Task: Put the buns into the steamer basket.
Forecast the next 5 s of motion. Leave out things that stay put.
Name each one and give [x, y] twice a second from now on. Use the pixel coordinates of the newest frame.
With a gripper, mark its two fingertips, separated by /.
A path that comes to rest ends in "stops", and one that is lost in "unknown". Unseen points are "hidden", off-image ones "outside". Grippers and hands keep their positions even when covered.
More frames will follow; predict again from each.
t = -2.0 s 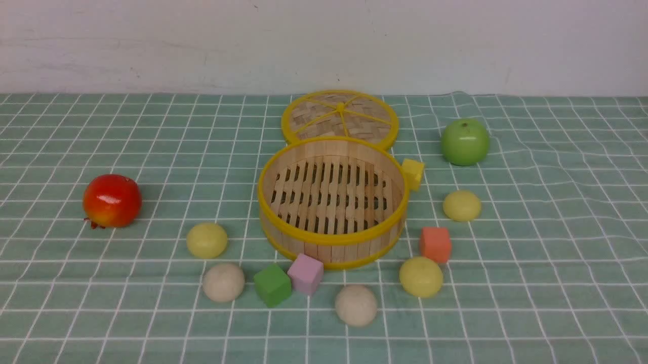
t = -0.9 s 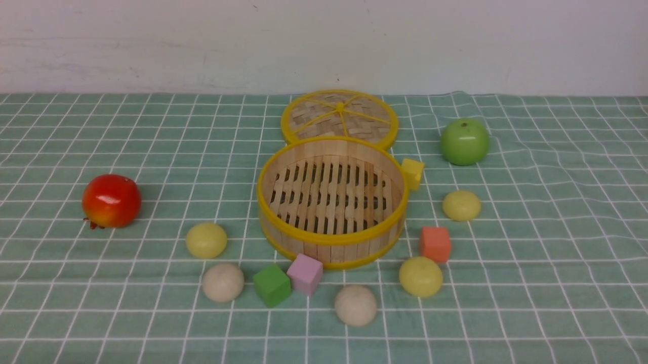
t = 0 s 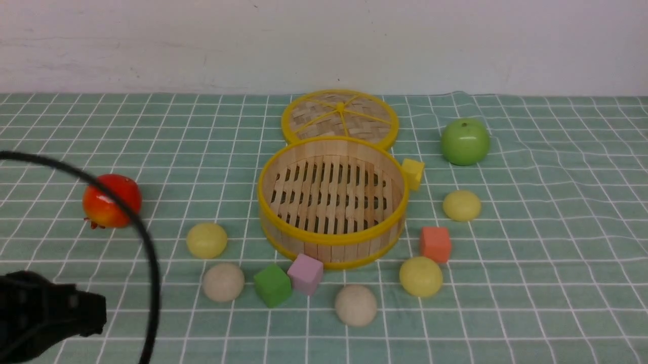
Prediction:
white bun: [223, 282] [223, 282] [223, 282] [225, 276] [235, 248] [319, 196] [315, 218] stops
yellow bun: [207, 241] hidden hidden hidden [207, 241] [207, 241] [207, 241] [207, 241] [207, 241] [212, 234] [247, 194]
robot's left gripper: [90, 306]/[90, 306] [216, 278]/[216, 278] [214, 261]/[227, 261] [217, 271]/[235, 271] [232, 253]/[232, 253] [319, 189]/[319, 189] [306, 207]/[323, 210] [195, 207]/[210, 208] [206, 215]/[226, 216] [205, 233]/[221, 235] [217, 199]/[217, 199]

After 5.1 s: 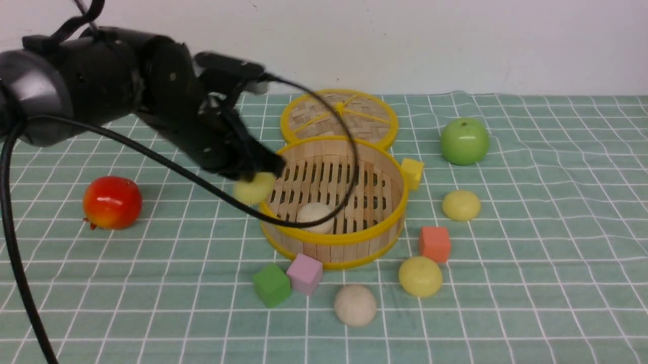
yellow bun: [254, 186] [298, 185] [283, 189] hidden hidden hidden hidden hidden [294, 193] stops
robot's left gripper: [248, 173]/[248, 173] [301, 171]/[301, 171] [276, 178]/[282, 180] [299, 135]/[327, 139] [341, 253]/[341, 253] [343, 275]/[351, 277] [289, 247]/[289, 247] [159, 300]/[159, 300] [124, 324]/[124, 324] stops
robot's right gripper: outside outside outside outside outside outside outside outside outside outside [502, 282]/[504, 282]

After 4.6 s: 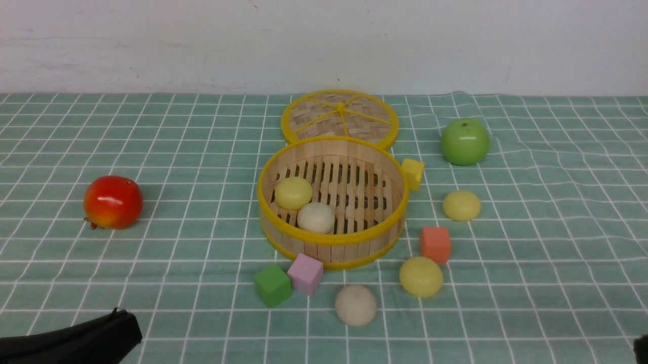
white bun: [355, 305] [355, 305] [357, 306] [358, 307] [359, 299] [354, 206] [361, 216] stops
robot's right gripper: [647, 357]/outside [433, 277]/[435, 276] [344, 289]/[363, 277] [337, 298]/[357, 286] [350, 293]/[352, 291] [352, 196]/[354, 195] [342, 211]/[362, 204] [416, 213]/[447, 196] [397, 265]/[420, 257] [398, 269]/[421, 262] [403, 245]/[426, 239]

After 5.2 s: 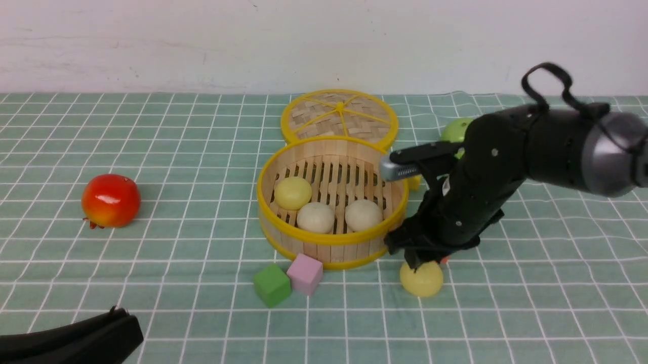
yellow bun: [421, 277] [421, 280] [381, 212] [356, 174] stops
yellow bun: hidden hidden hidden [462, 205] [462, 205] [461, 205] [460, 204] [409, 184] [346, 160] [322, 155] [323, 161]
robot's right gripper: [405, 261]/[428, 254] [411, 276]/[422, 272] [386, 157]/[387, 157] [353, 176]/[359, 173] [383, 130]/[415, 116] [458, 188]/[483, 185] [450, 195]/[473, 192] [458, 187]/[460, 187] [335, 131]/[337, 131] [311, 144]/[317, 143] [304, 150]/[334, 143]

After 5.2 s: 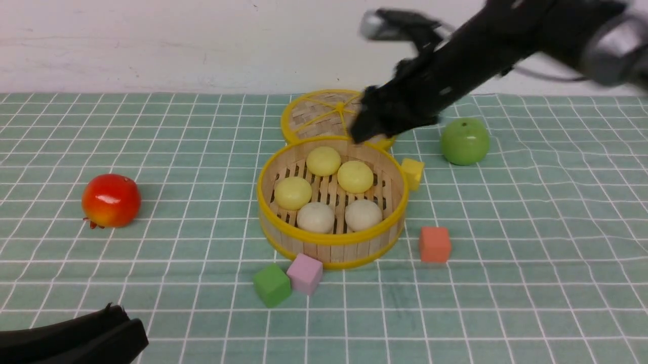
robot's left gripper: [116, 320]/[132, 331] [116, 320]/[132, 331] [116, 320]/[132, 331] [116, 320]/[132, 331] [116, 319]/[133, 331] [115, 319]/[133, 332] [115, 319]/[133, 332] [115, 319]/[134, 332] [13, 360]/[14, 360] outside outside
robot's right gripper: [350, 135]/[379, 131] [496, 206]/[501, 204] [570, 246]/[576, 243] outside outside outside stops

